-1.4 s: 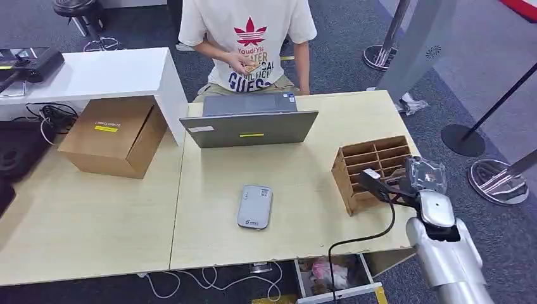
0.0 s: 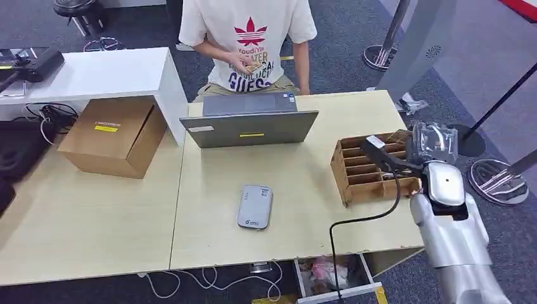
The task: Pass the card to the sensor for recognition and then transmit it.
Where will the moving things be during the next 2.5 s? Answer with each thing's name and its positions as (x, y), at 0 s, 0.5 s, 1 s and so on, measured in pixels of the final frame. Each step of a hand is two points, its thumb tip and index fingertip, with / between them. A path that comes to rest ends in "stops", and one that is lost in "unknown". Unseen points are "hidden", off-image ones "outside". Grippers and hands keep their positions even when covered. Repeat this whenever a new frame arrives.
small tan card: (402, 137) (415, 106) (385, 100) (315, 97) (295, 96) (300, 98)
stack of cards: (253, 66) (251, 66) (248, 65) (246, 65) (238, 66) (240, 66)
five-fingered robot hand: (406, 141)/(410, 132) (422, 111)/(429, 100) (394, 105)/(402, 95) (325, 102)/(328, 93) (306, 102)/(310, 93) (310, 103)/(315, 92)
human hand on the left: (256, 62)/(250, 71) (255, 62)/(249, 72) (252, 63)/(246, 72) (249, 61)/(243, 71) (241, 63)/(234, 72) (240, 63)/(244, 73)
human hand on the right: (298, 97)/(302, 103) (297, 91)/(306, 96) (295, 86)/(304, 94) (292, 81)/(299, 88) (297, 90)/(305, 94) (302, 94)/(310, 95)

